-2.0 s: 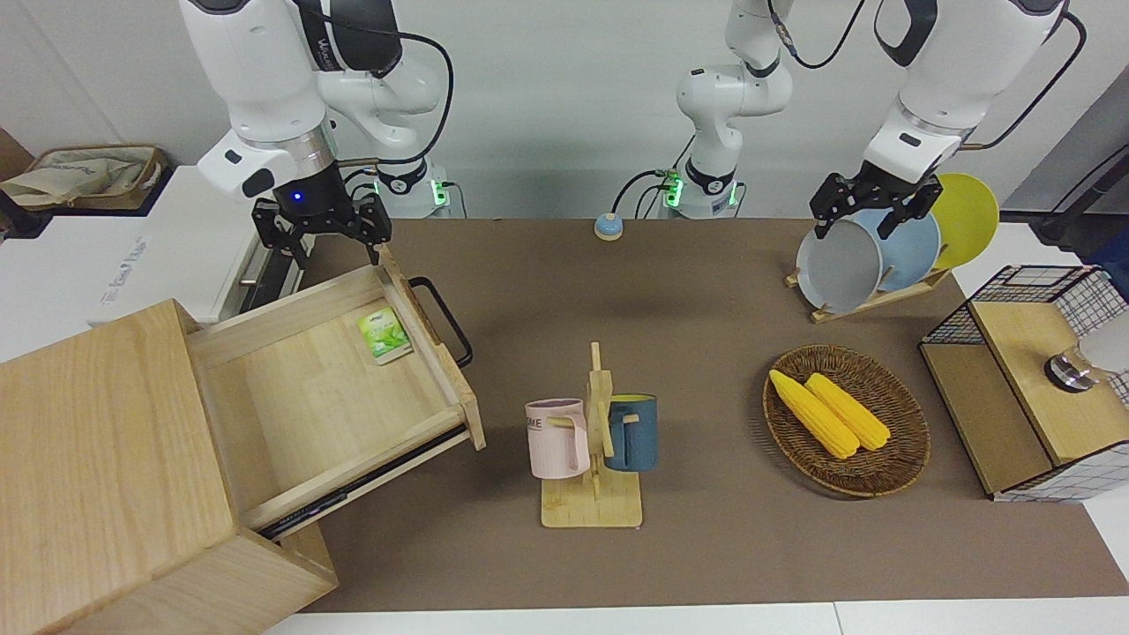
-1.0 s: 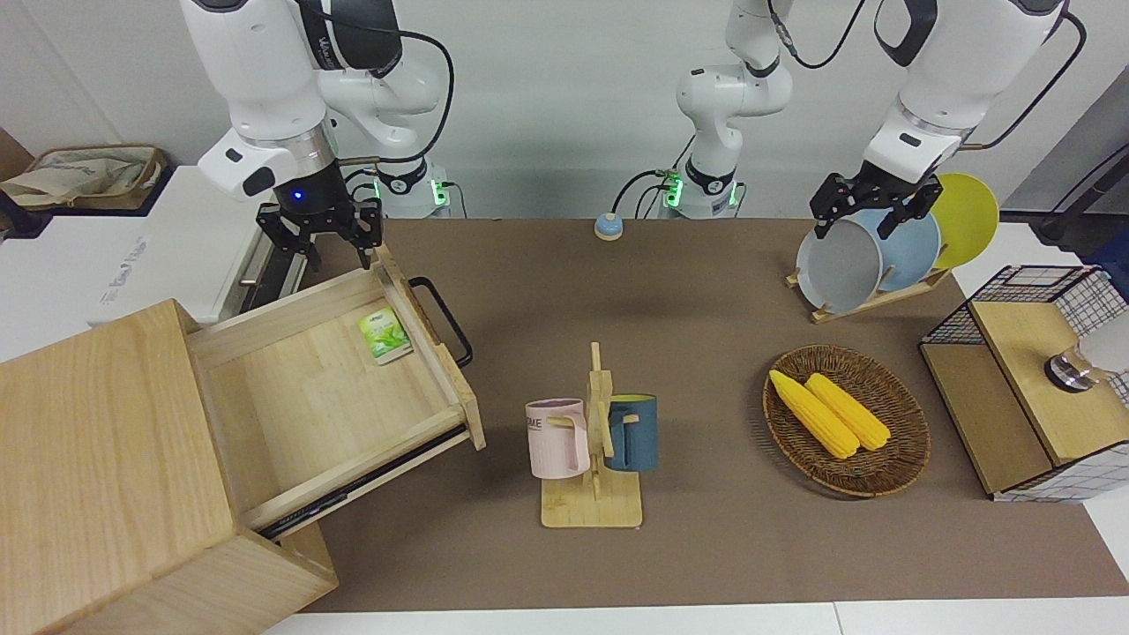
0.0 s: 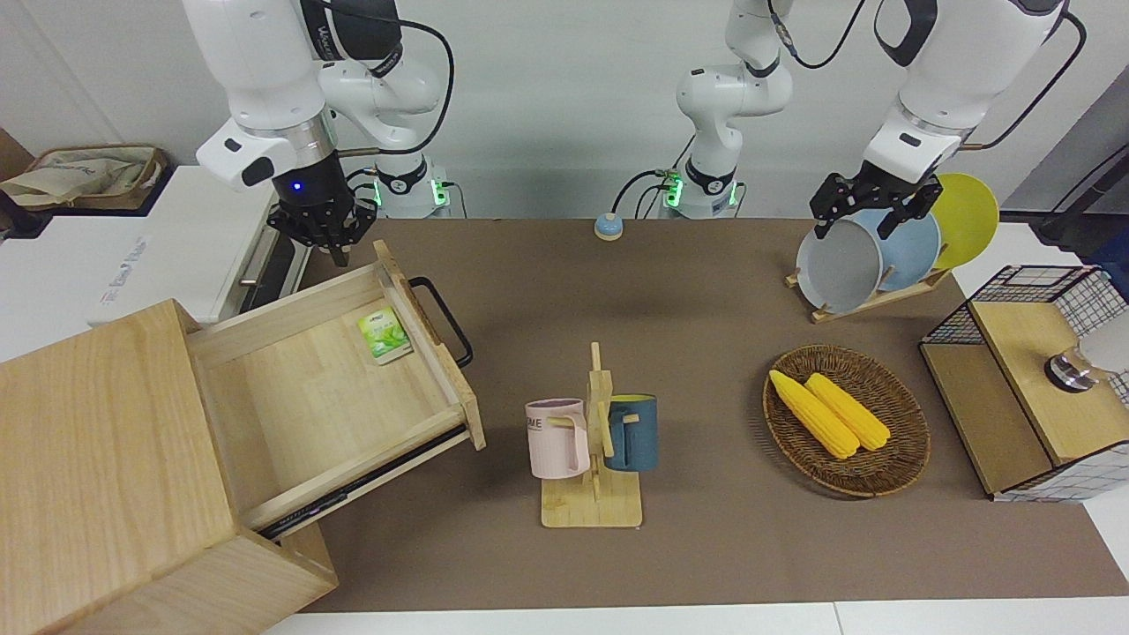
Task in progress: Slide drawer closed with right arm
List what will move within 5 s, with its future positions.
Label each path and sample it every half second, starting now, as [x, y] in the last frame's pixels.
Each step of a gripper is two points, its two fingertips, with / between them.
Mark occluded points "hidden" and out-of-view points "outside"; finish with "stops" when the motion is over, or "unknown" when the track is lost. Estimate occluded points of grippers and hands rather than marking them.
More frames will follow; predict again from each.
wooden drawer with black handle: [332, 388] [332, 388] [332, 388] [332, 388] [332, 388] [332, 388] [332, 388] [332, 388] [329, 389] [306, 400] [262, 420]
small green packet: [385, 335] [385, 335] [385, 335] [385, 335] [385, 335] [385, 335] [385, 335] [385, 335] [382, 336] [359, 345] [315, 364]
robot's right gripper: [343, 262]/[344, 262] [337, 224]/[337, 223] [385, 206]/[386, 206] [465, 215]/[466, 215] [514, 274]/[514, 274] [530, 315]/[530, 316] [500, 334]/[501, 334] [491, 347]/[491, 347] [474, 354]/[474, 355] [448, 364]/[448, 364] [410, 375]/[410, 376]

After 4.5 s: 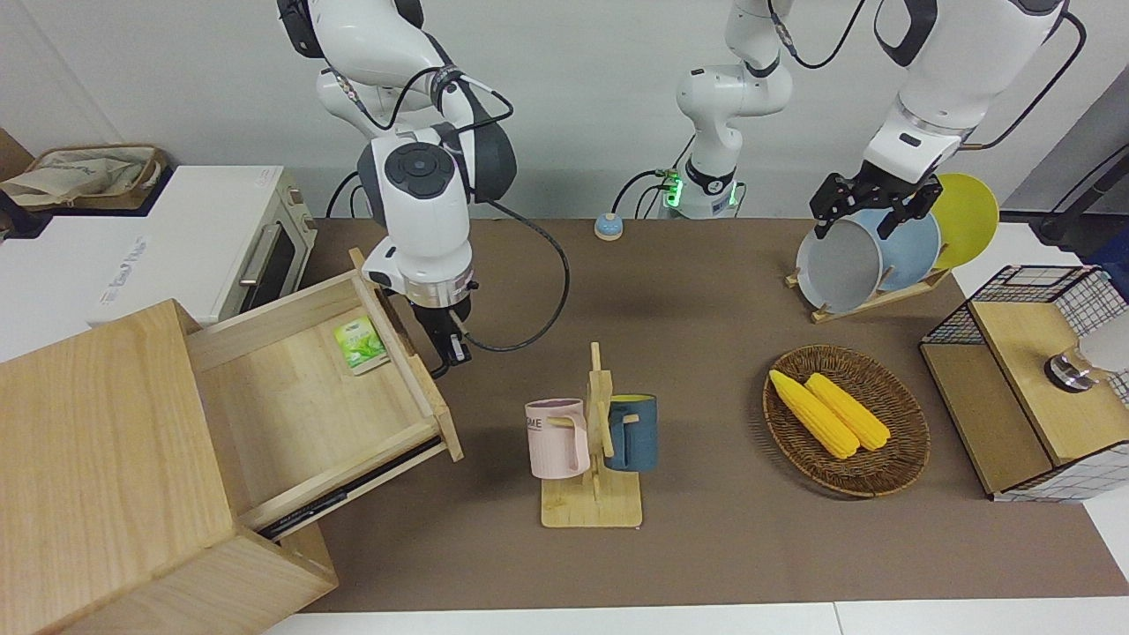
wooden drawer with black handle: [309, 399] [265, 418] [221, 438] [179, 458] [149, 472] [139, 476] stops
small green packet: [362, 344] [318, 363] [274, 382] [245, 395] hidden hidden hidden hidden hidden hidden hidden
robot's right gripper: [451, 363]/[451, 363] [413, 375]/[413, 375] [360, 386]/[360, 386] [331, 402]/[331, 403] [292, 412]/[292, 412] [290, 413]/[290, 414] [314, 411]/[315, 411] [372, 349]/[373, 349] [382, 280]/[383, 280] [359, 274]/[360, 274] [348, 269]/[384, 272]

